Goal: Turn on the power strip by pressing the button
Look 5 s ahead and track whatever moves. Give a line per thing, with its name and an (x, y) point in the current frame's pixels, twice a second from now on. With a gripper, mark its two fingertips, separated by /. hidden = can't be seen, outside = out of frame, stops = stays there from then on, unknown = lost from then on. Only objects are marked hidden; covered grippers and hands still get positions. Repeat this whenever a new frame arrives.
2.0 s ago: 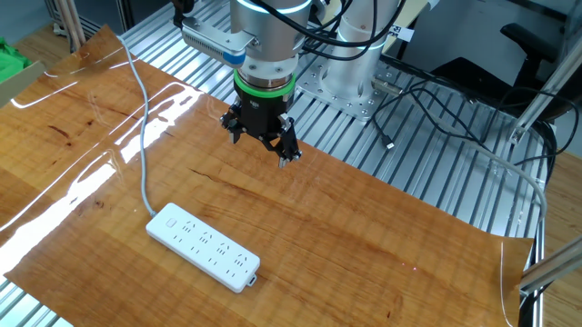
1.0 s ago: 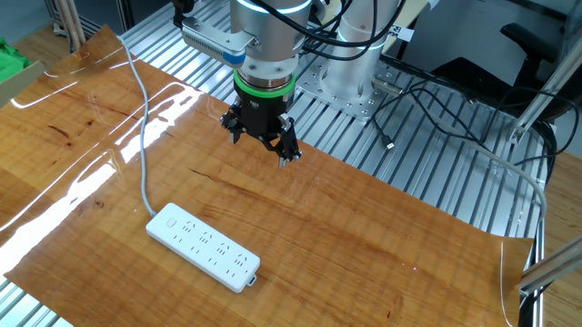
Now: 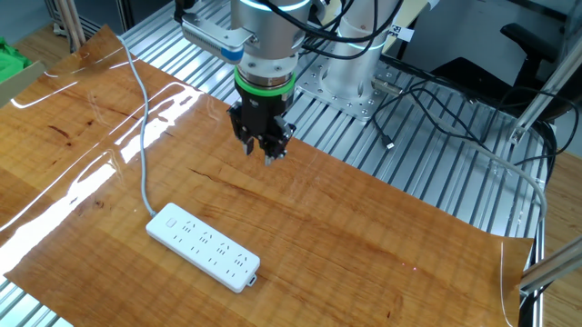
gripper: (272, 163)/(246, 149) (260, 159)/(258, 158) (255, 167)/(255, 167) (240, 182)/(240, 182) (224, 185)/(224, 185) (220, 183)/(220, 183) (208, 189)/(208, 189) (196, 189)/(196, 189) (186, 194)/(186, 194) (180, 201)/(180, 201) (181, 200)/(181, 200)

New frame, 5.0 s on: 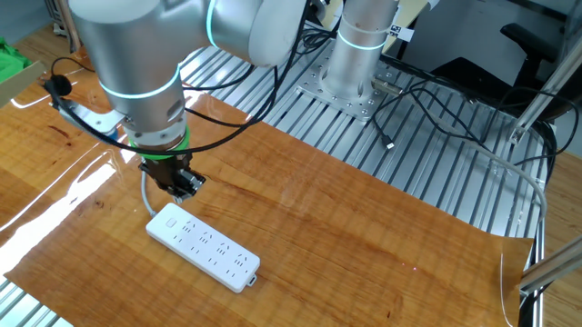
gripper: (181, 200)/(181, 200) (182, 198)/(182, 198) (181, 199)/(181, 199) (181, 199)/(181, 199) (180, 204)/(180, 204) (176, 211)/(176, 211) (175, 214)/(175, 214) (172, 216)/(172, 216) stops

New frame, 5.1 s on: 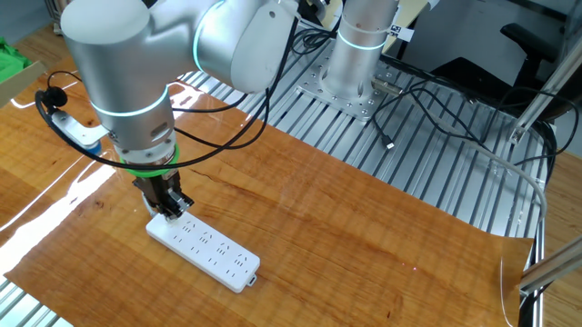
gripper: (172, 219)/(172, 219) (173, 220)/(173, 220) (172, 224)/(172, 224) (172, 224)/(172, 224) (172, 224)/(172, 224) (173, 218)/(170, 216) (177, 220)/(164, 210) (178, 220)/(155, 204) (176, 221)/(153, 205) (178, 223)/(162, 211) (190, 232)/(172, 214)

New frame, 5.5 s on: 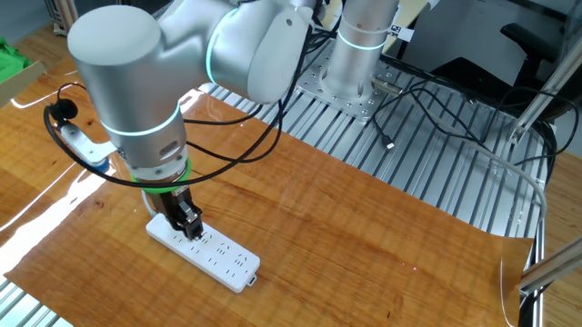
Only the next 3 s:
gripper: (192, 238)/(173, 220) (193, 239)/(174, 221) (193, 240)/(174, 222) (194, 245)/(175, 228) (194, 246)/(175, 227) (195, 234)/(175, 216) (189, 222)/(180, 216)

